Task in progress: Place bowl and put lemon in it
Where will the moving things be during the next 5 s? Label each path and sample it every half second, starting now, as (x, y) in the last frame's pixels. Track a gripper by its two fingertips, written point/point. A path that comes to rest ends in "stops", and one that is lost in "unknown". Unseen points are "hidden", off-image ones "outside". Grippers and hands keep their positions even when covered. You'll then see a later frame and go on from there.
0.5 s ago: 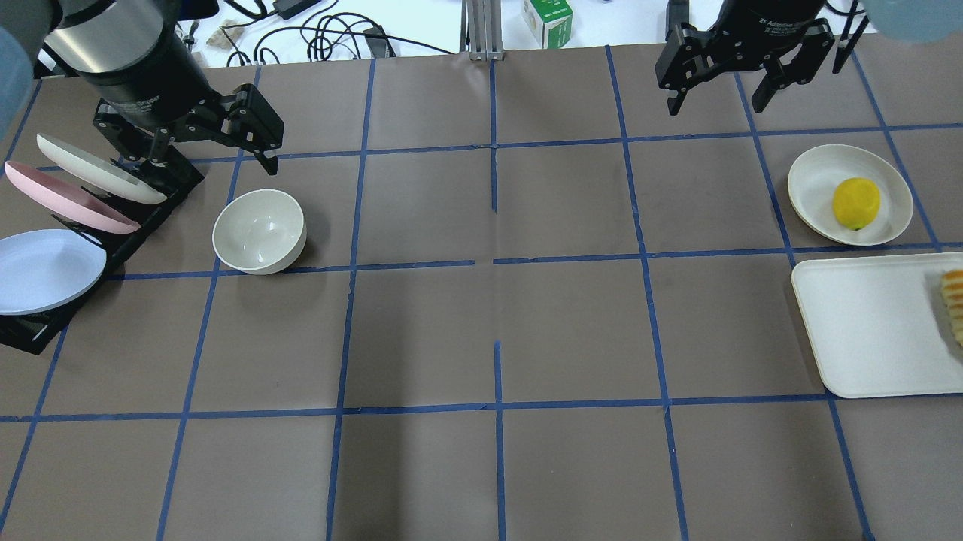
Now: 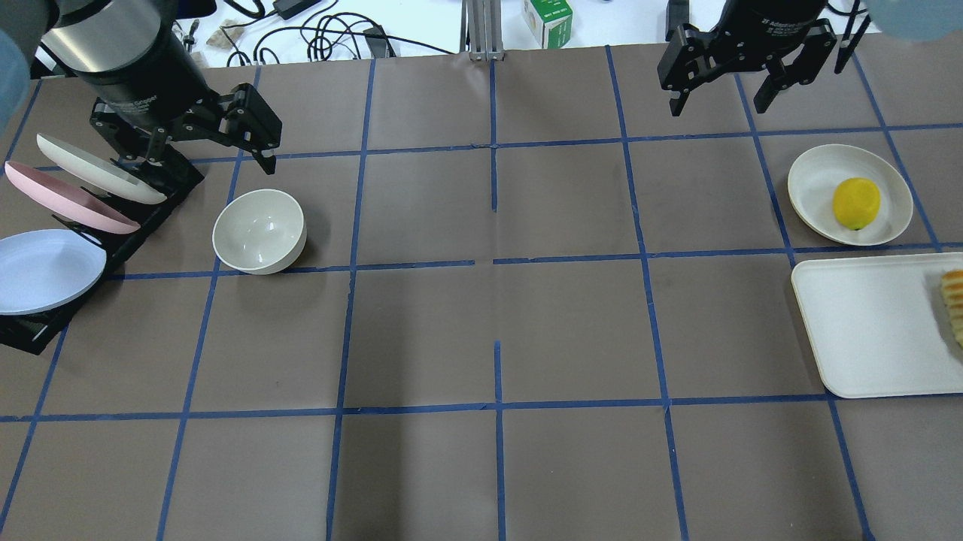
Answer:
white bowl: (259, 231) (259, 231) (259, 231) (259, 231) (259, 231) (259, 231) (269, 218) (349, 195) (464, 205) (472, 214) (480, 224)
yellow lemon: (856, 203) (856, 203) (856, 203) (857, 203) (858, 204) (860, 202) (868, 162) (755, 137) (658, 150) (612, 166) (566, 183)
robot's left gripper: (191, 175)/(271, 167) (189, 175)/(267, 170) (177, 172)/(239, 168) (199, 200)/(249, 199) (217, 229)/(260, 228) (228, 233)/(250, 232) (237, 224)/(237, 224) (320, 207)/(320, 207) (428, 219)/(428, 219) (448, 238)/(449, 237) (398, 206)/(438, 200)
robot's right gripper: (680, 111)/(757, 109) (773, 102)/(847, 99) (857, 134)/(920, 125) (844, 185)/(896, 177) (828, 216)/(876, 209) (845, 207)/(878, 201) (838, 172)/(875, 165) (719, 145)/(760, 141) (632, 158)/(673, 157) (598, 163)/(639, 163) (579, 168)/(619, 169)

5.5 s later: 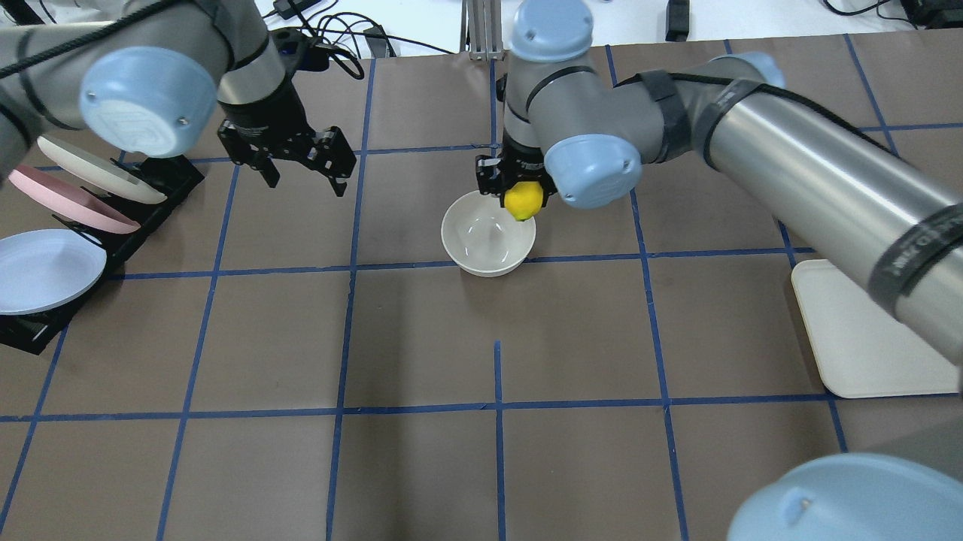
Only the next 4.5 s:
yellow lemon: (522, 198) (493, 232) (489, 239) stops
robot's left gripper: (284, 185)/(344, 191) (237, 169)/(301, 172) (230, 163)/(296, 166) (232, 158)/(299, 160) stops
robot's right gripper: (509, 200)/(545, 200) (476, 237)/(510, 235) (469, 243)/(513, 239) (494, 208)/(552, 204) (617, 161)/(694, 165) (634, 171)/(716, 178) stops

